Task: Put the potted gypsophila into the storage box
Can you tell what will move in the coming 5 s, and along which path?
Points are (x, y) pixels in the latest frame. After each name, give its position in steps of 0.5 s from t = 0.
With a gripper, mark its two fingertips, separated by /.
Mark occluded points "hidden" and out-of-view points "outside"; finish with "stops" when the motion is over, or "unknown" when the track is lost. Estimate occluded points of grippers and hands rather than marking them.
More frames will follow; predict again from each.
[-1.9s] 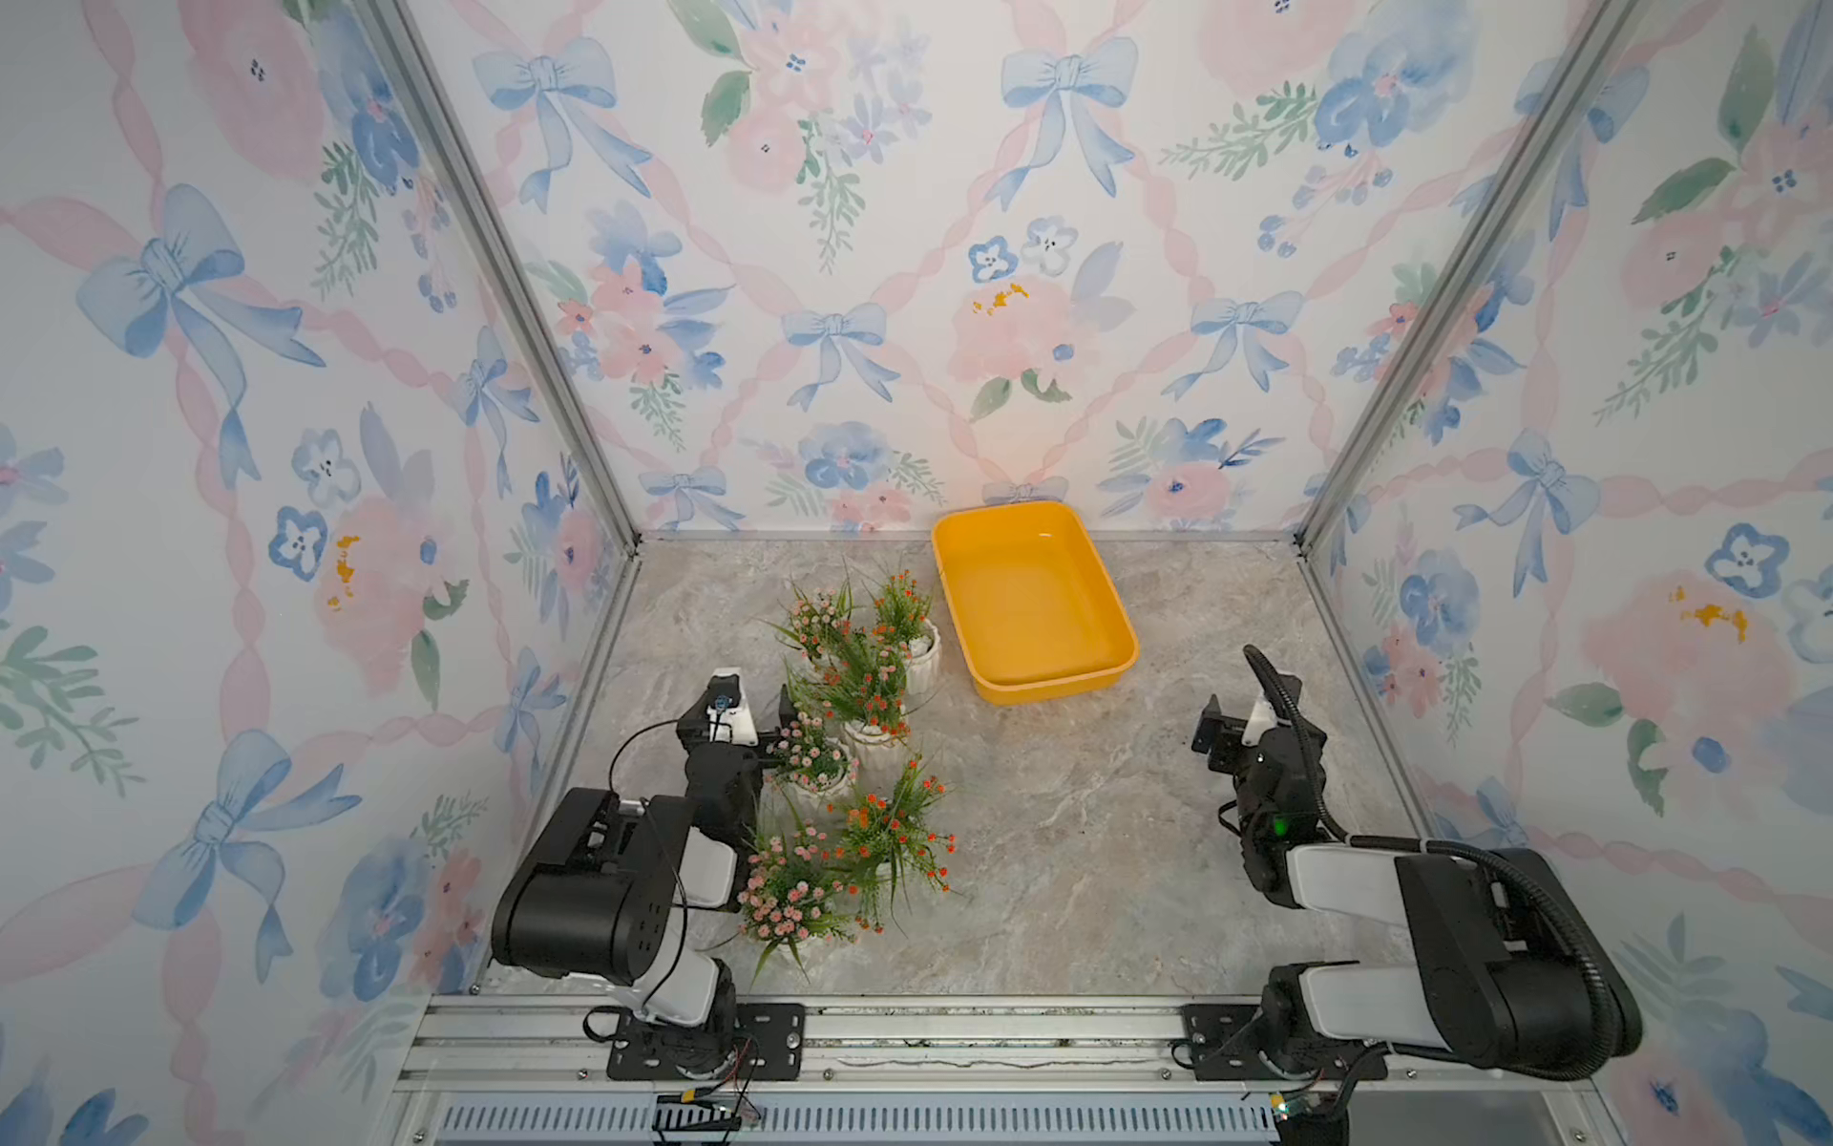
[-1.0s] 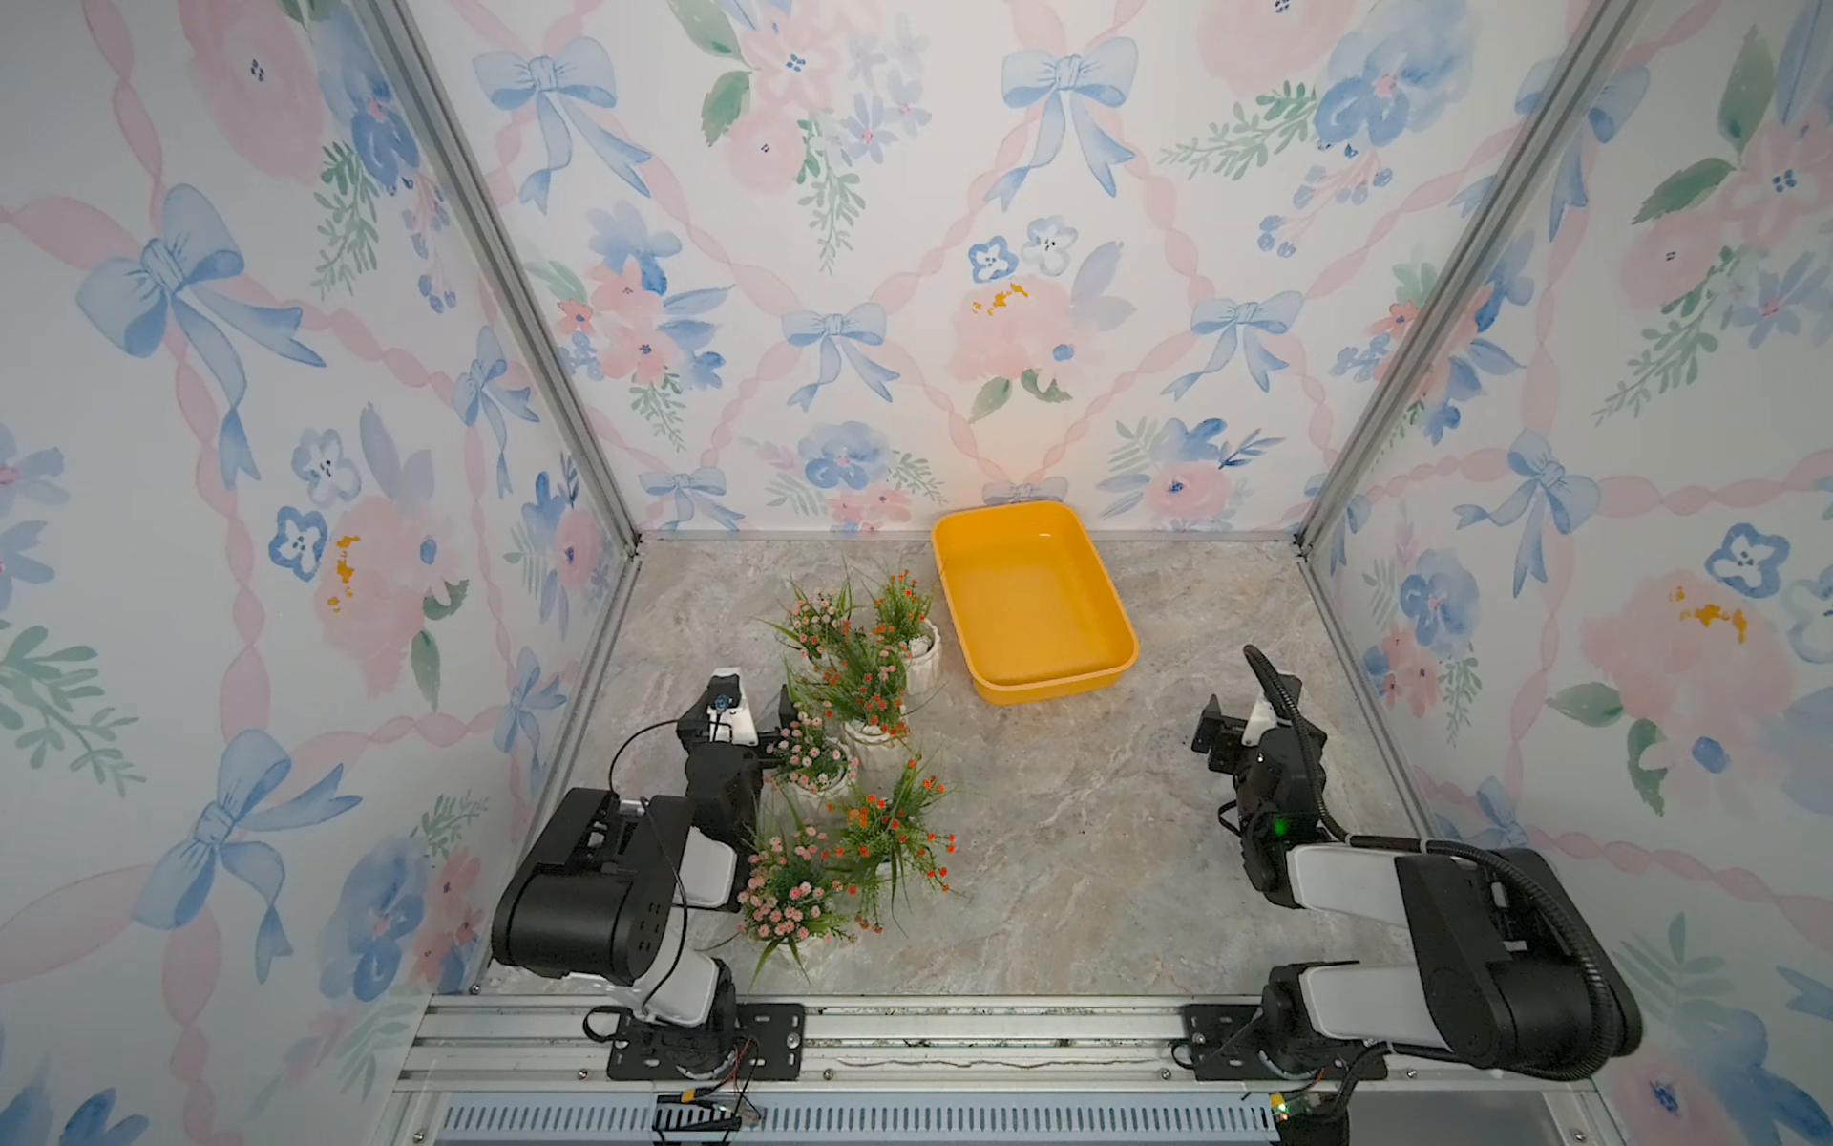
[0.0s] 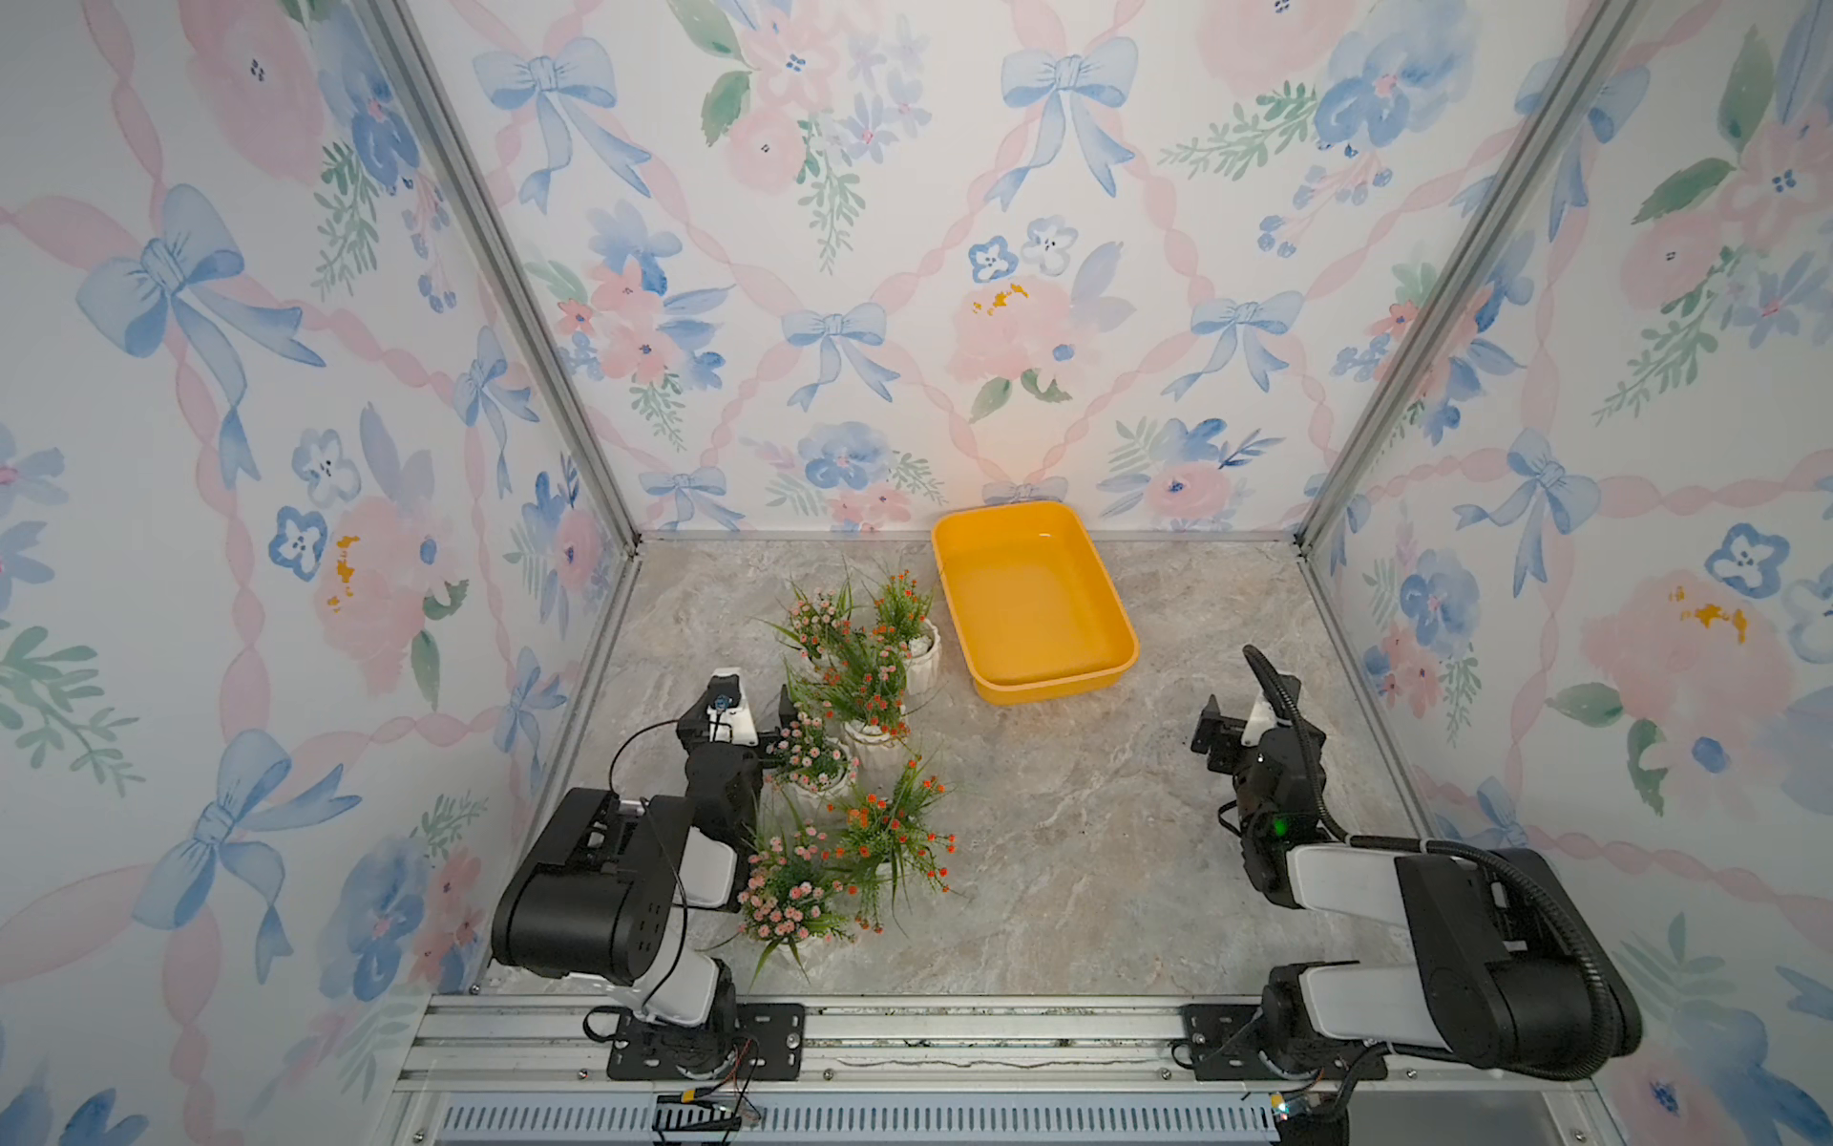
robot's left gripper: (713, 694)/(786, 690) (705, 614)/(785, 605) (842, 599)/(908, 585) (835, 603)/(898, 590) (724, 580)/(793, 557) (700, 586)/(767, 559) (703, 587)/(771, 561) (703, 603)/(770, 576) stops
robot's right gripper: (1210, 700)/(1284, 713) (1154, 584)/(1234, 587) (991, 625)/(1056, 637) (957, 555)/(1020, 577) (889, 570)/(955, 593) (937, 620)/(995, 645) (953, 654)/(1005, 677) (915, 632)/(958, 649) (914, 648)/(947, 662) (925, 645)/(946, 657) (924, 637)/(951, 650)

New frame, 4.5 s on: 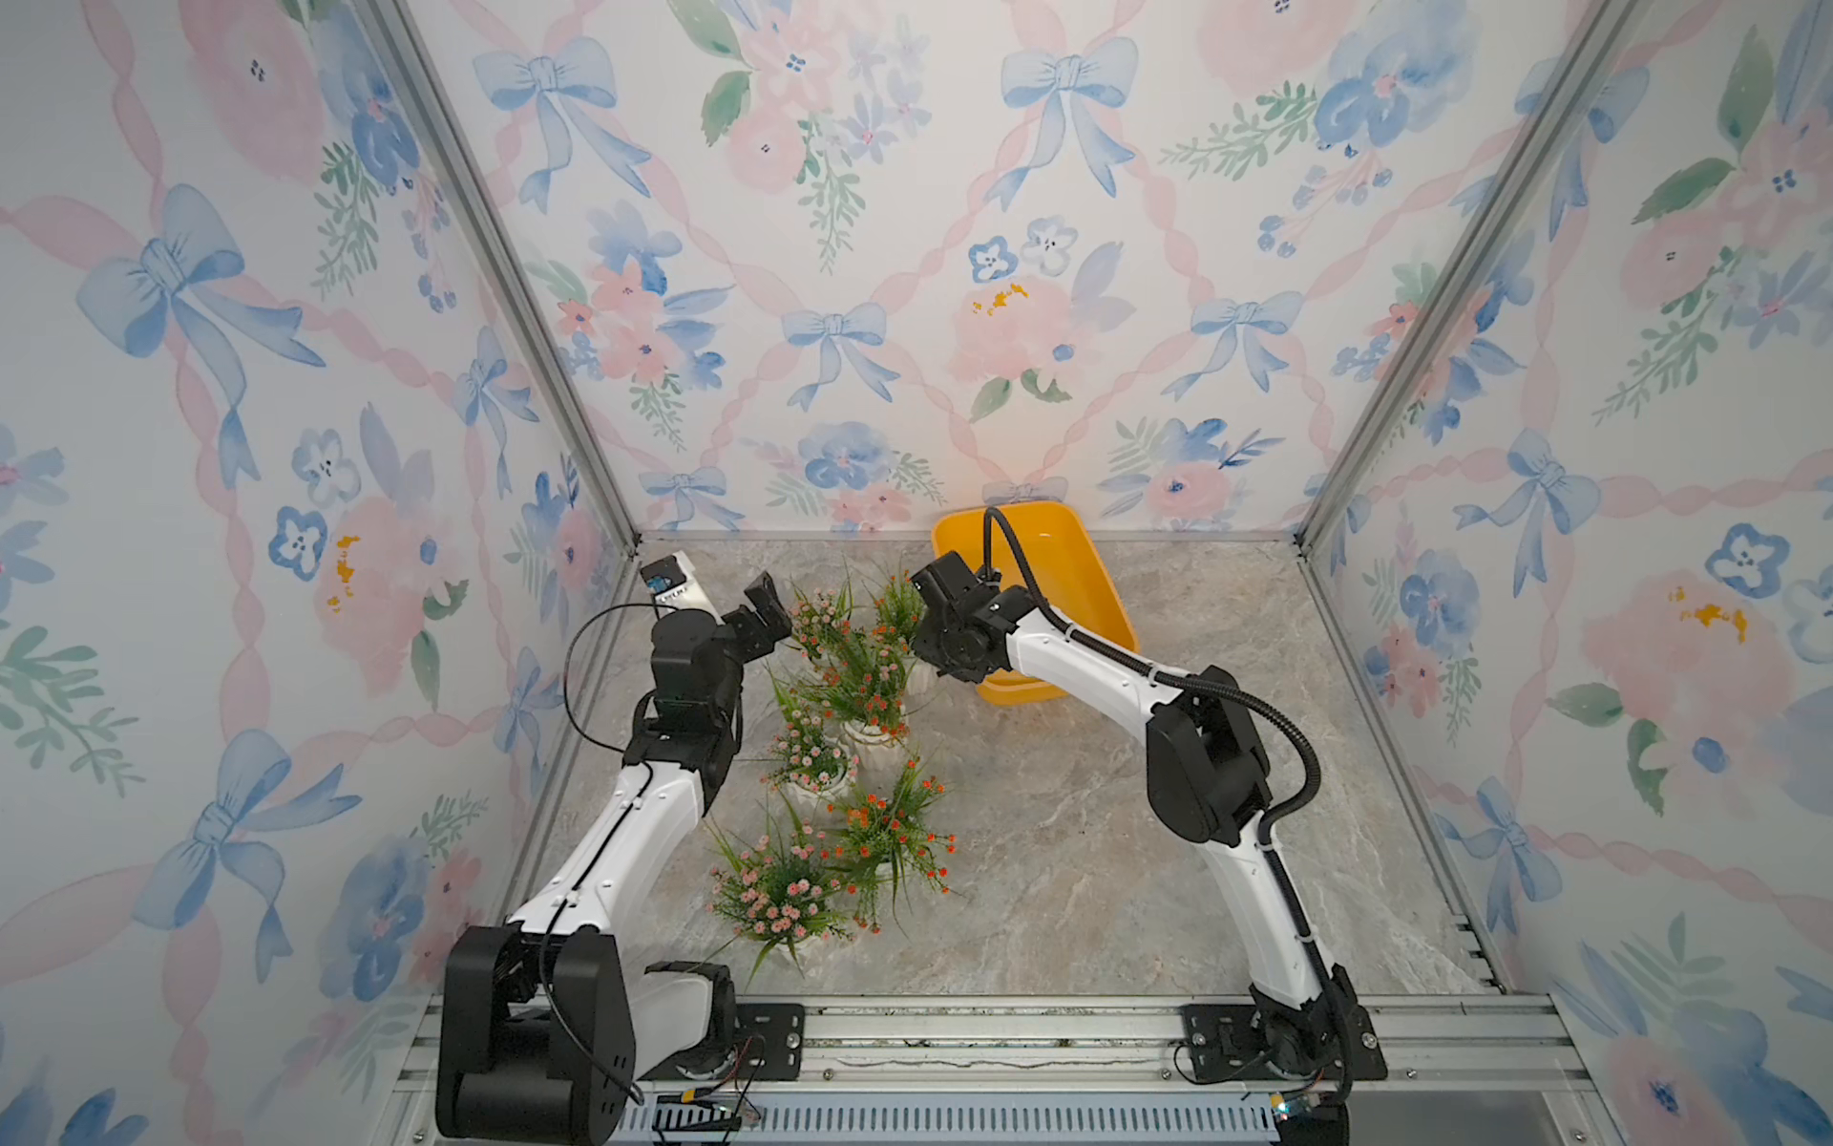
yellow storage box: (1031, 602) (1031, 602) (1031, 602) (1031, 602) (1031, 602) (1031, 602) (1031, 602) (1031, 602) (1031, 602) (1029, 613) (1028, 655)
yellow-green plant in white pot: (908, 636) (907, 636) (906, 636) (905, 636) (905, 639) (907, 641) (915, 587) (971, 518) (1001, 601) (1008, 650) (1010, 707)
robot's left gripper: (699, 605)/(766, 577) (697, 604)/(764, 576) (698, 602)/(765, 575) (698, 602)/(765, 576) (698, 604)/(766, 577) (696, 609)/(764, 581) (679, 599)/(749, 572) (682, 582)/(750, 553) (678, 575)/(744, 540) (687, 575)/(751, 543) (693, 567)/(761, 541)
robot's right gripper: (925, 645)/(946, 657) (924, 637)/(951, 650) (933, 617)/(957, 628) (924, 645)/(944, 653) (933, 646)/(938, 649) (935, 645)/(940, 647) (943, 594)/(949, 596) (1002, 520)/(1008, 523) (1021, 596)/(1026, 599) (1039, 656)/(1044, 659) (1046, 721)/(1052, 724)

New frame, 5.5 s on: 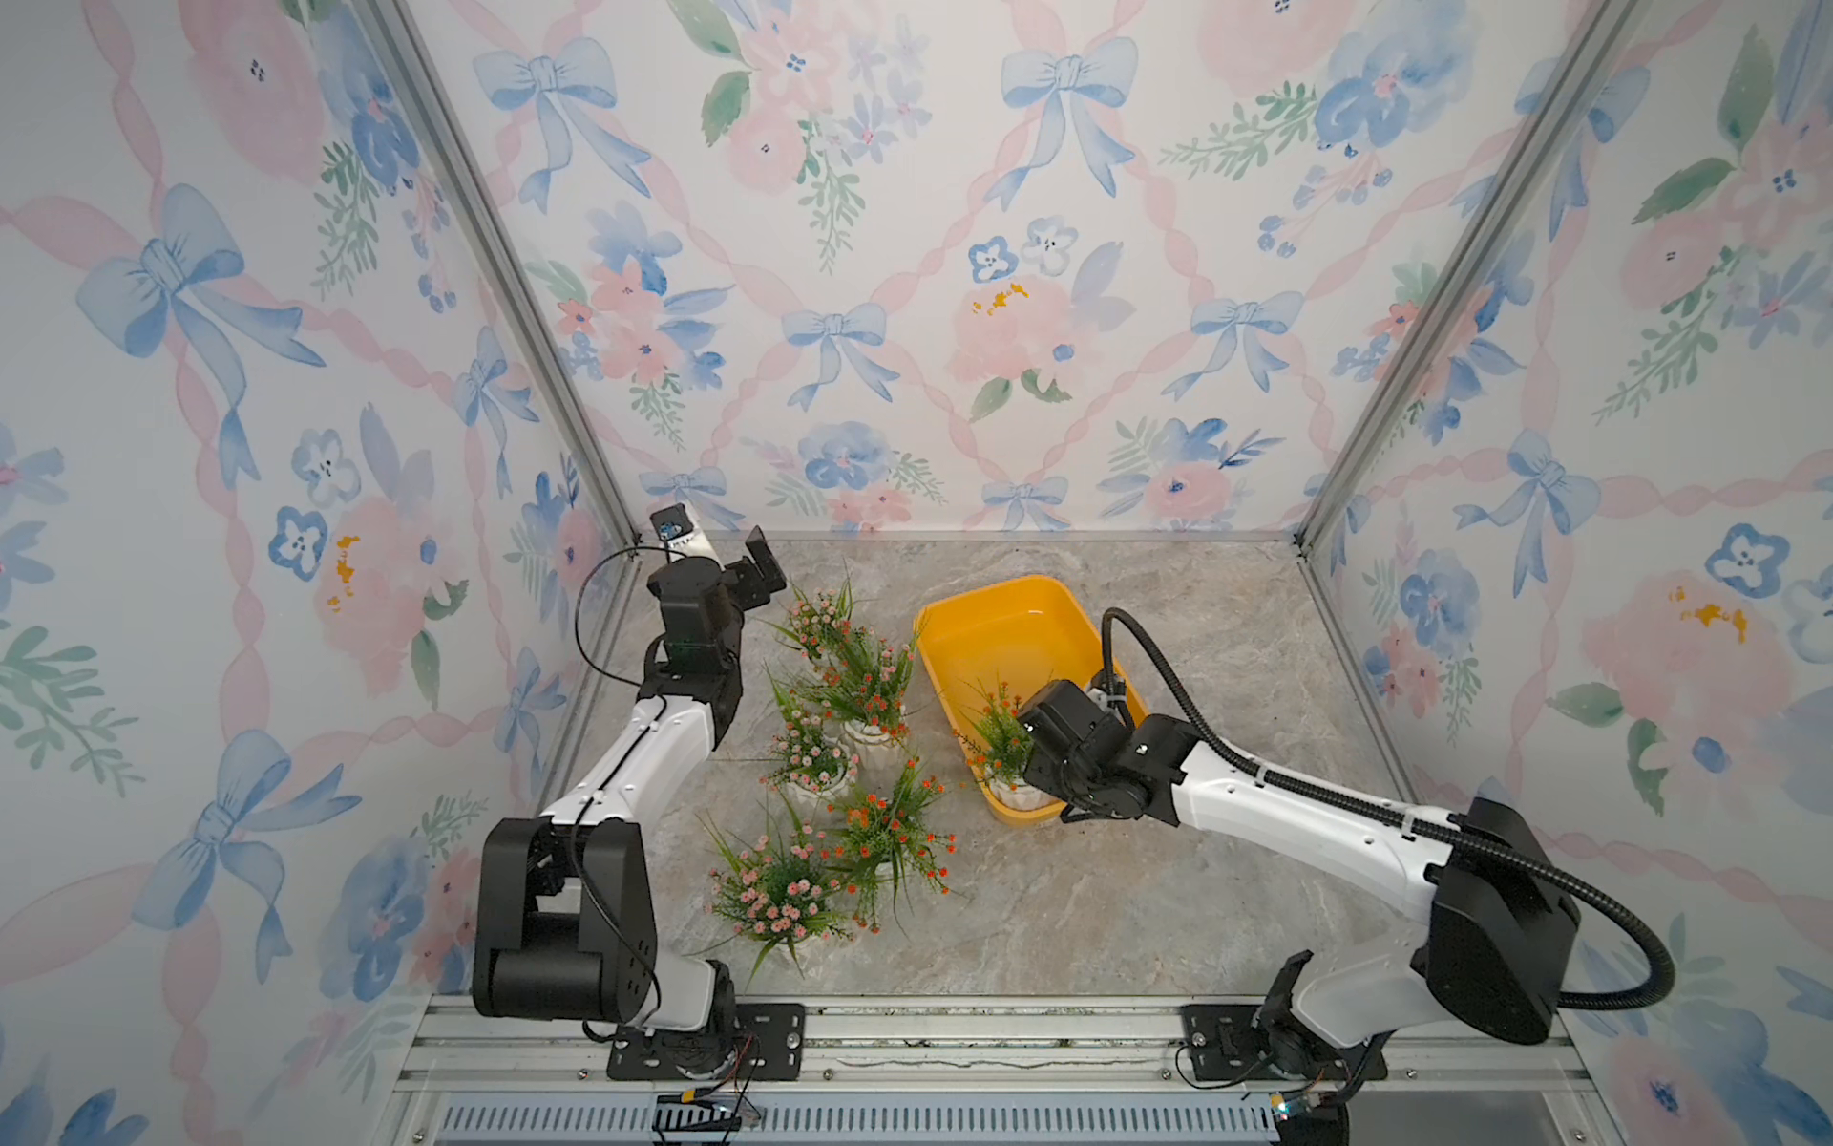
yellow-green plant in white pot: (1011, 753) (1007, 649) (998, 590) (1013, 587) (1020, 590) (1020, 590) (1020, 590) (1020, 590) (1034, 595) (1051, 623) (1073, 646)
robot's right gripper: (1048, 764)/(1054, 767) (1032, 641)/(1038, 644) (1033, 608)/(1037, 611) (1035, 590)/(1039, 593) (1045, 576)/(1069, 594) (1070, 596)/(1103, 617) (1109, 624)/(1147, 629) (1094, 653)/(1116, 655) (1103, 685)/(1109, 685) (1111, 736)/(1117, 736) (1137, 767)/(1153, 767)

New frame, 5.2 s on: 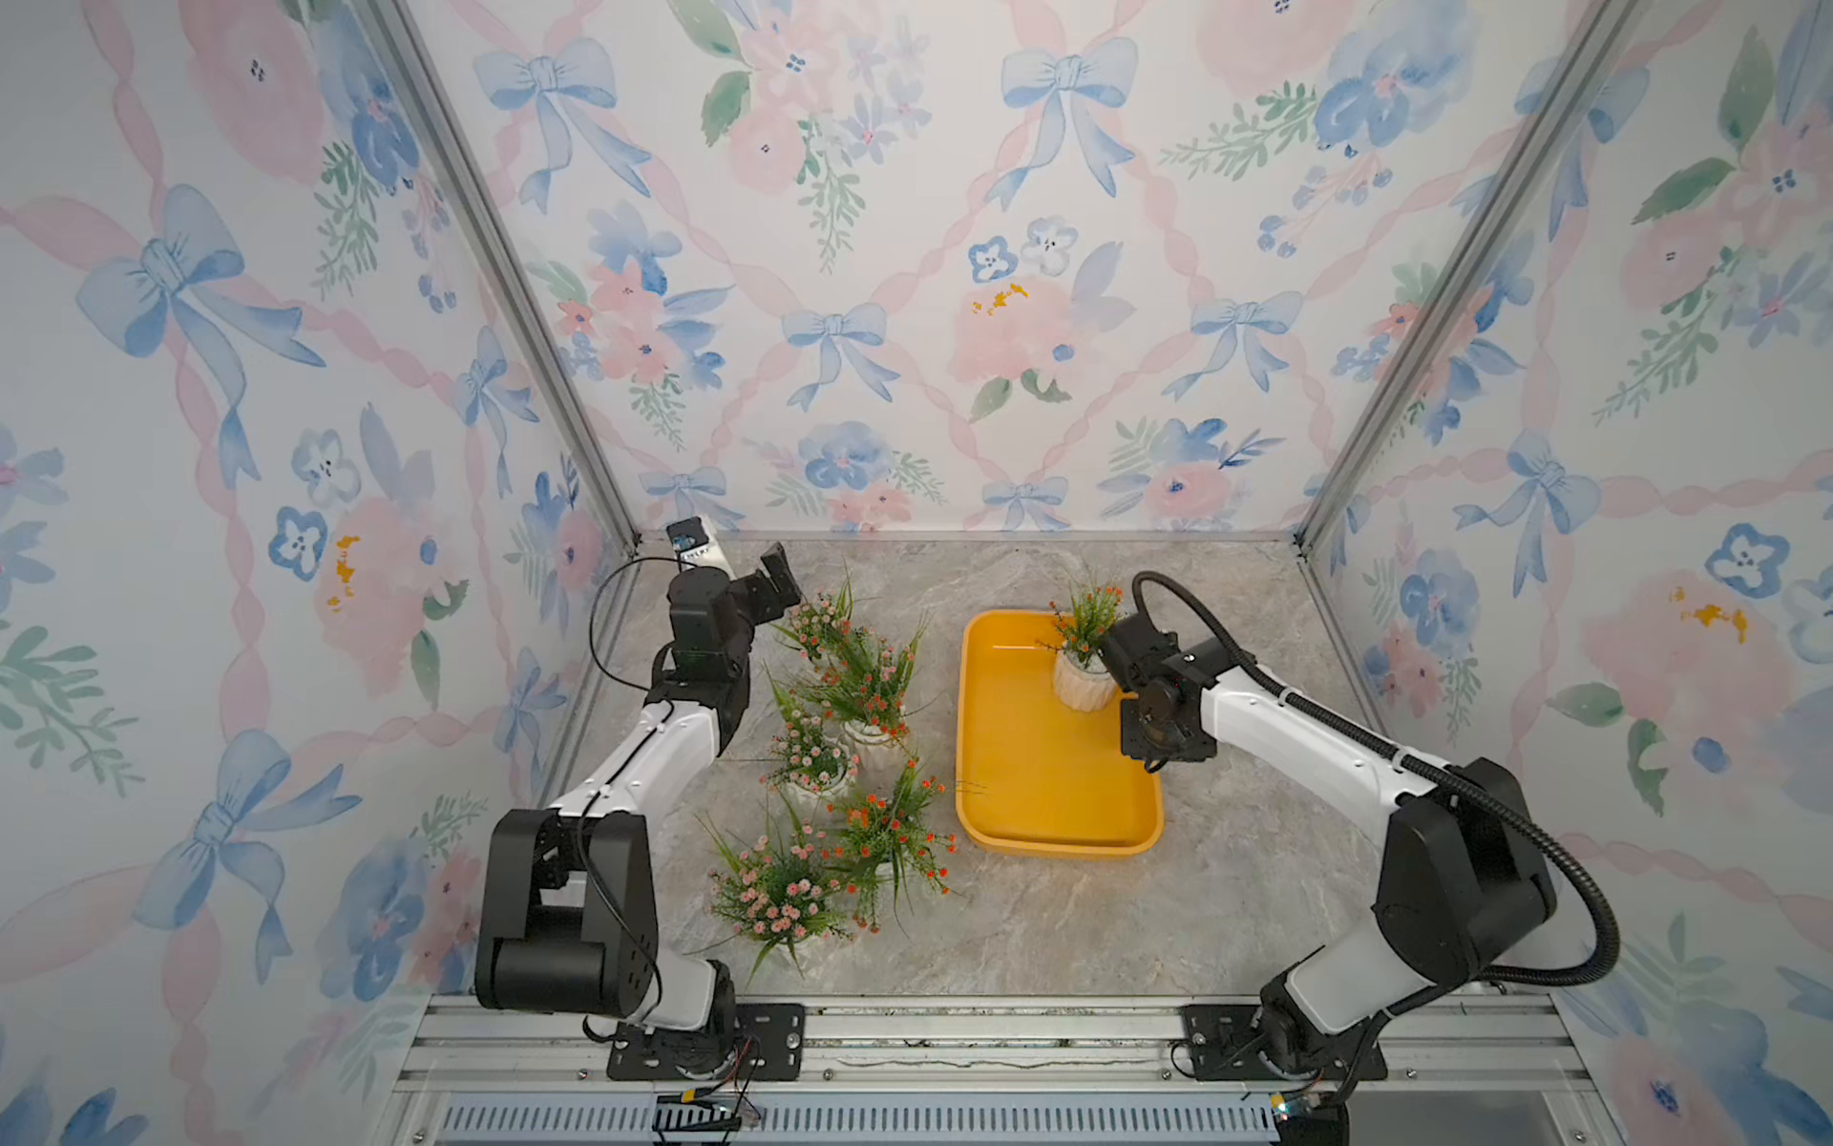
robot's left gripper: (712, 569)/(779, 548) (708, 559)/(775, 537) (719, 563)/(788, 547) (805, 547)/(857, 546) (817, 557)/(867, 554) (826, 579)/(886, 581) (842, 615)/(913, 628) (840, 631)/(914, 654) (830, 623)/(905, 646) (830, 622)/(905, 647) (821, 637)/(895, 662)
robot's right gripper: (1147, 743)/(1179, 744) (1058, 677)/(1120, 702) (1008, 624)/(1076, 651) (932, 640)/(982, 653) (939, 683)/(978, 693) (909, 692)/(942, 698) (906, 716)/(934, 722) (908, 715)/(934, 723) (891, 698)/(916, 705) stops

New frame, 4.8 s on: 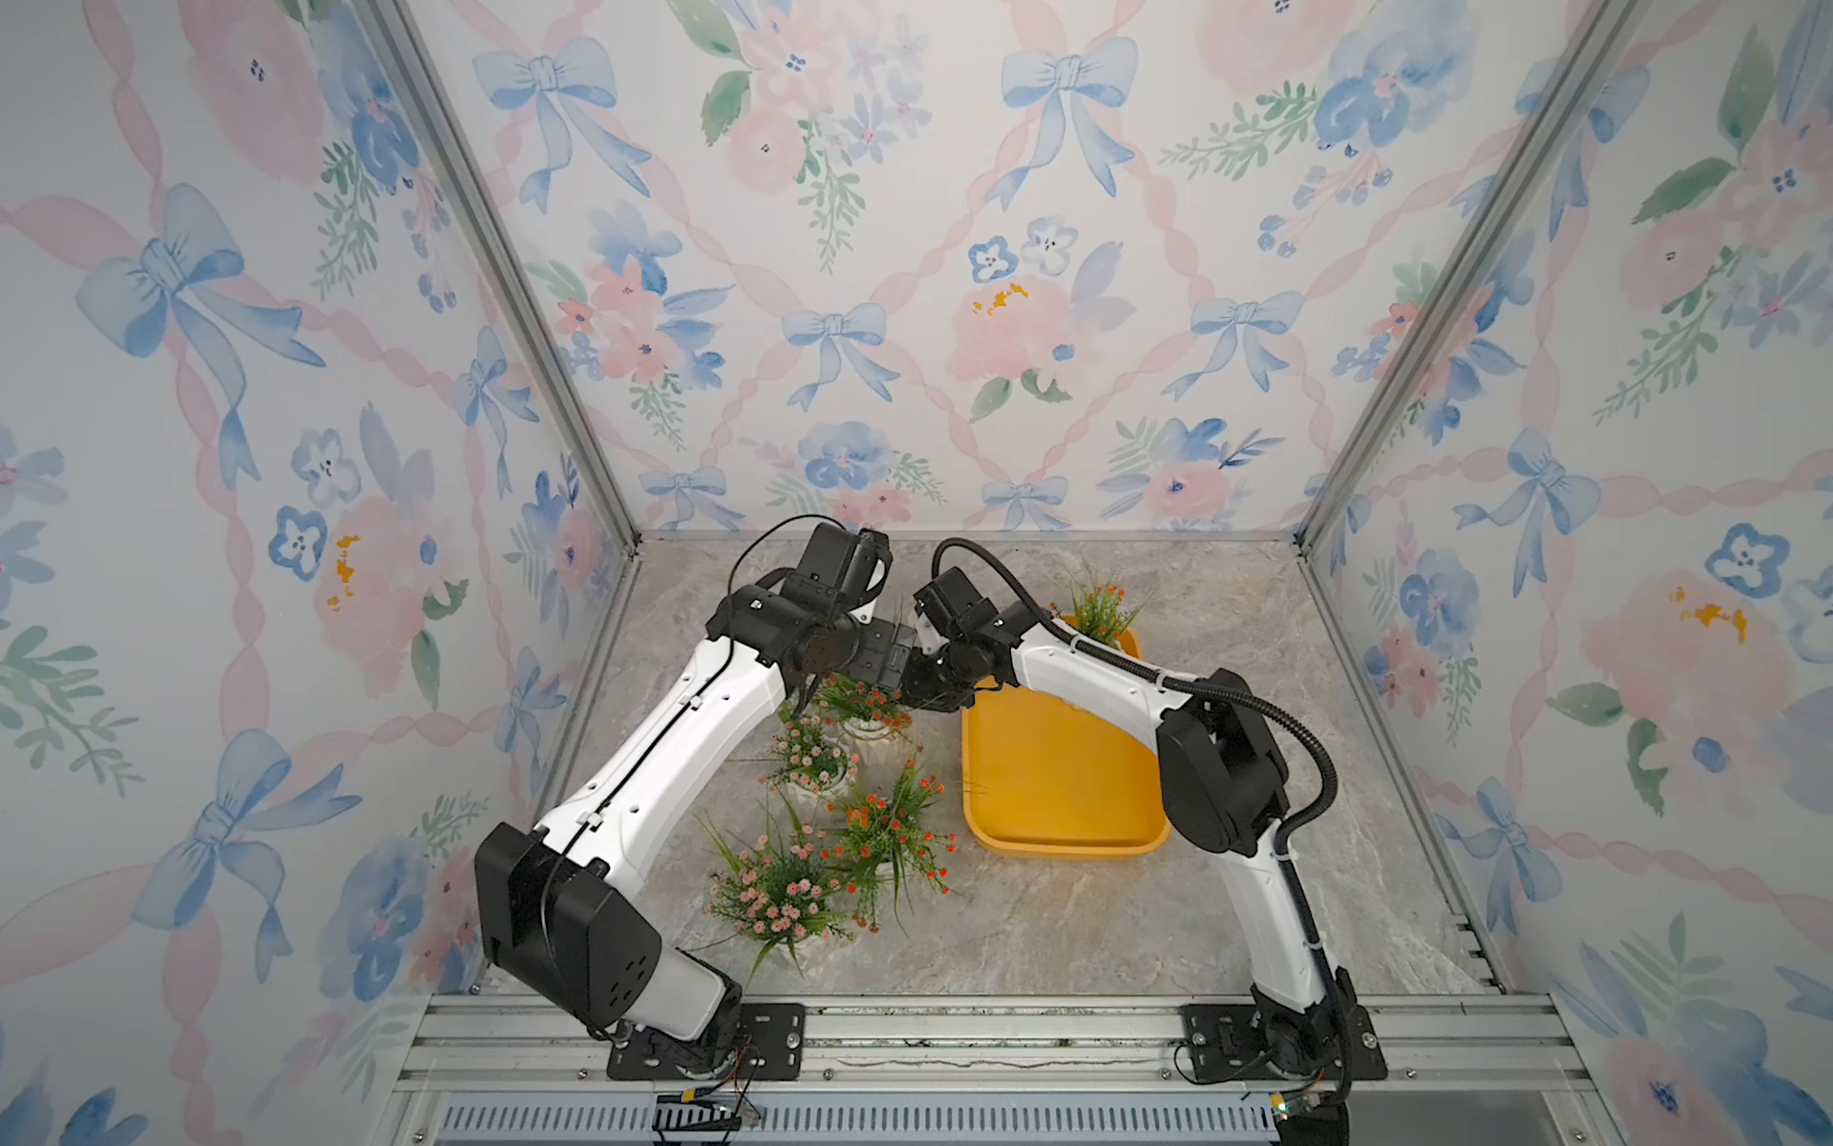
red-flowered plant in white pot: (868, 696) (868, 696) (876, 699) (885, 689) (915, 650) (971, 622) (1012, 629) stops
robot's left gripper: (826, 629)/(900, 654) (823, 642)/(897, 668) (823, 645)/(896, 673) (823, 645)/(895, 673) (832, 612)/(908, 641) (900, 591)/(971, 628) (953, 586)/(1019, 630) (954, 591)/(1019, 634) (950, 596)/(1015, 639) (937, 612)/(1000, 654) (922, 609)/(986, 649)
robot's right gripper: (886, 699)/(907, 702) (888, 702)/(909, 702) (897, 701)/(904, 701) (898, 700)/(904, 700) (934, 672)/(940, 672) (980, 627)/(987, 628) (1040, 635)/(1046, 636) (1038, 649)/(1044, 649) (1032, 642)/(1038, 643) (1030, 642)/(1044, 645) (1027, 617)/(1049, 622)

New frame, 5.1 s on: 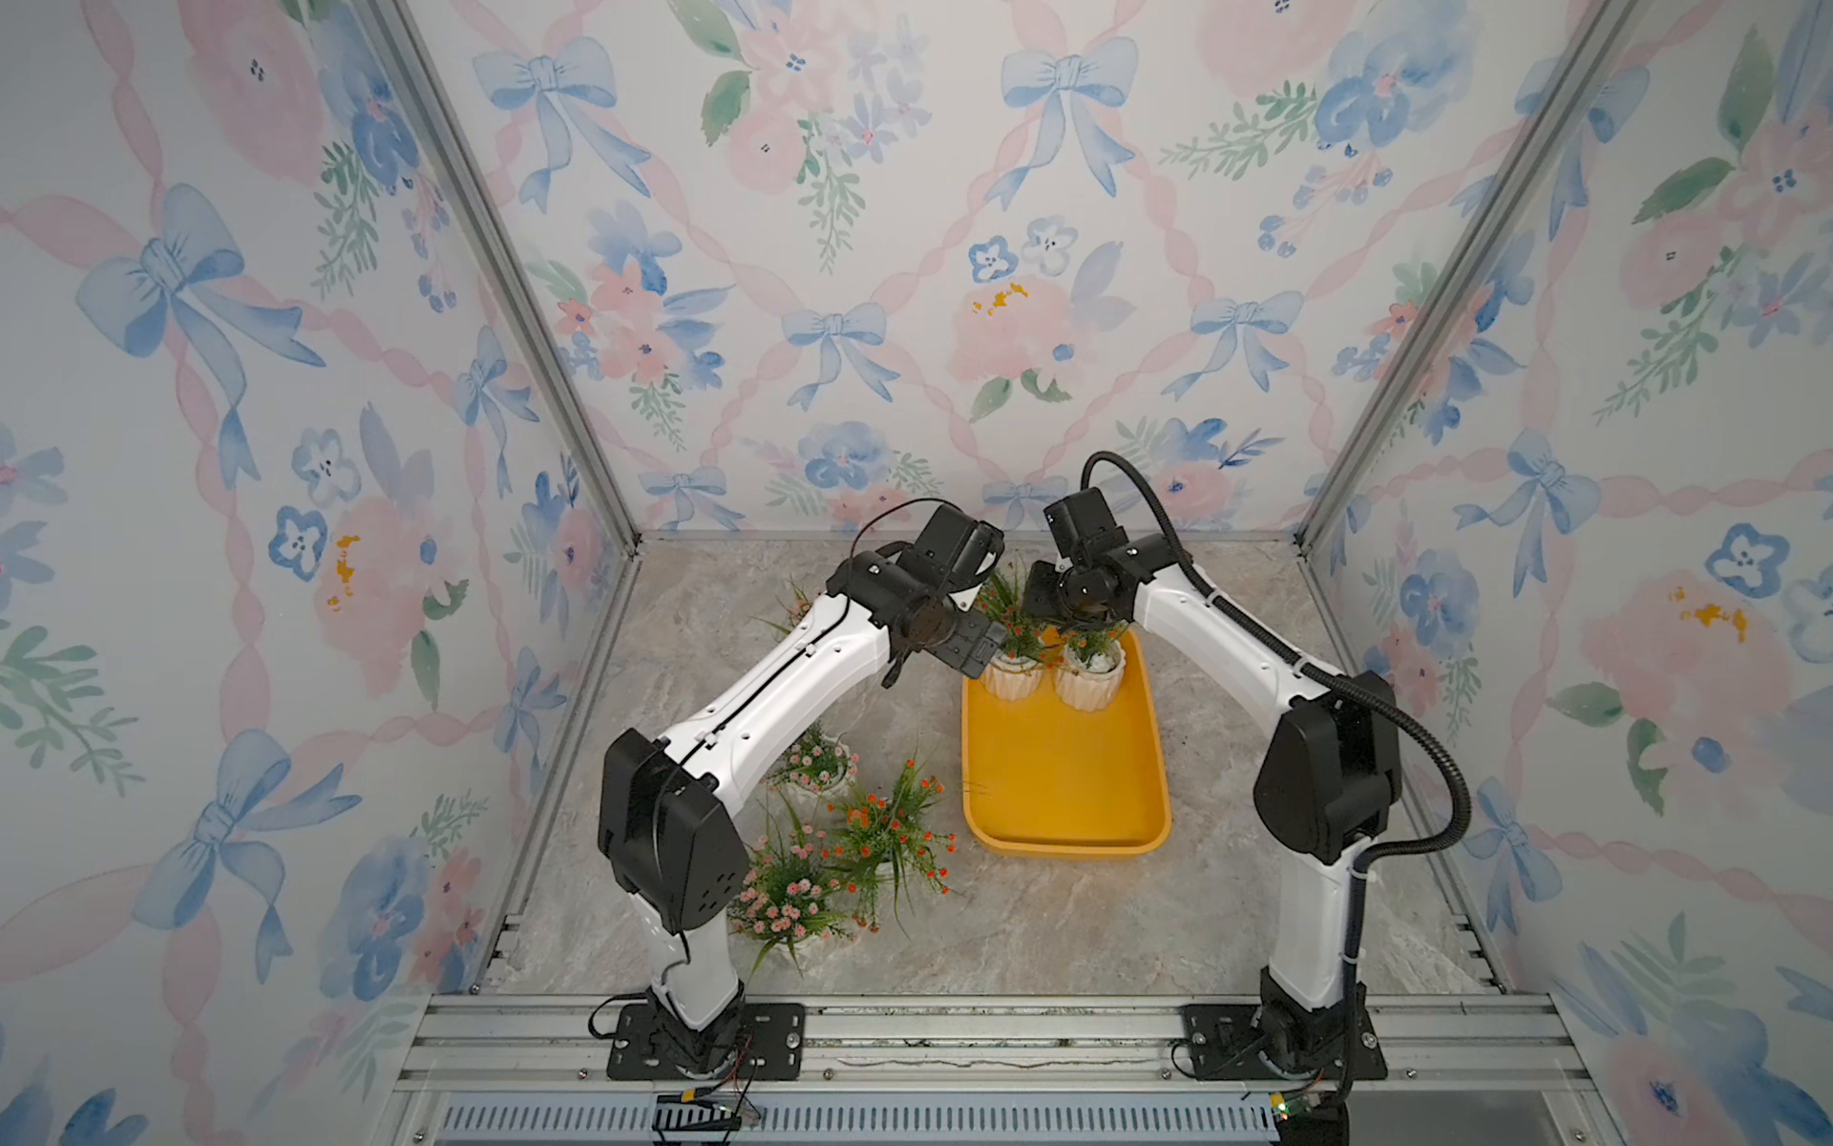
robot's left gripper: (917, 606)/(982, 646) (887, 602)/(956, 637) (821, 614)/(897, 630) (776, 655)/(860, 657) (741, 653)/(824, 650) (721, 650)/(804, 646) (732, 654)/(812, 653) (728, 647)/(808, 649) (732, 649)/(812, 652) (755, 650)/(830, 658) (755, 650)/(830, 659)
robot's right gripper: (1028, 603)/(1051, 610) (1026, 575)/(1048, 583) (954, 604)/(984, 610) (911, 639)/(958, 645) (868, 649)/(910, 661) (865, 672)/(899, 687) (836, 651)/(868, 667) (848, 673)/(876, 688) (843, 652)/(867, 667) (845, 651)/(865, 662) (856, 657)/(870, 664)

